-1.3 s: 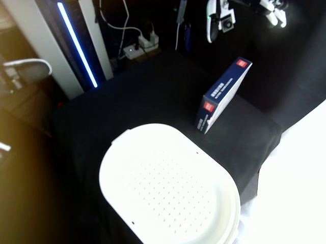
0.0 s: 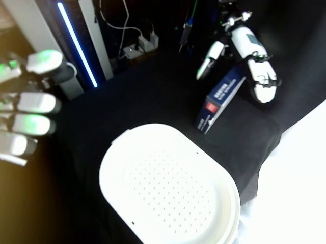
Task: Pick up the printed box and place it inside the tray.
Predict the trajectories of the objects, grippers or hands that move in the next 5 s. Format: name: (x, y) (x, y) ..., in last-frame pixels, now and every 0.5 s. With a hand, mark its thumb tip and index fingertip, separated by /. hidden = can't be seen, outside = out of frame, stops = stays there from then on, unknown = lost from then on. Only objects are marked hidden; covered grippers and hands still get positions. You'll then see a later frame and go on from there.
printed blue and white box: (220, 99) (213, 97) (207, 95) (208, 75) (190, 72) (165, 75) (154, 73) (153, 69) (155, 75) (145, 93) (145, 113)
left robot hand: (72, 73)/(62, 59) (72, 72)/(63, 59) (72, 72)/(64, 59) (82, 77)/(75, 55) (103, 76)/(107, 59) (123, 76)/(144, 70) (130, 80)/(155, 86) (131, 80)/(155, 92) (128, 85)/(151, 99) (105, 99)/(124, 126) (108, 110)/(134, 135)
right robot hand: (200, 78)/(262, 100) (202, 77)/(240, 95) (205, 76)/(219, 90) (203, 45)/(219, 64) (190, 37)/(201, 61) (171, 43)/(176, 72) (162, 46)/(163, 74) (162, 37)/(166, 71) (138, 12)/(219, 64) (156, 8)/(252, 32) (165, 7)/(255, 21)

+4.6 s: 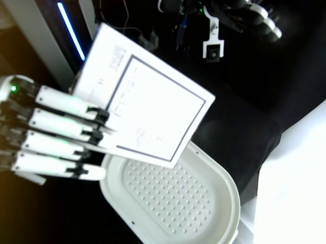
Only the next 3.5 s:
printed blue and white box: (143, 98) (145, 116) (148, 135) (150, 154) (152, 155) (145, 157) stops
left robot hand: (99, 102)/(117, 132) (111, 112)/(139, 136) (122, 123)/(160, 140) (133, 133)/(182, 143) (132, 116)/(183, 125) (125, 107)/(180, 114) (121, 79)/(172, 84) (111, 52)/(155, 53)
right robot hand: (162, 8)/(257, 24) (166, 7)/(255, 20) (169, 5)/(252, 15) (173, 4)/(250, 10) (174, 4)/(251, 11) (176, 6)/(253, 13) (178, 7)/(252, 13) (181, 5)/(261, 11)

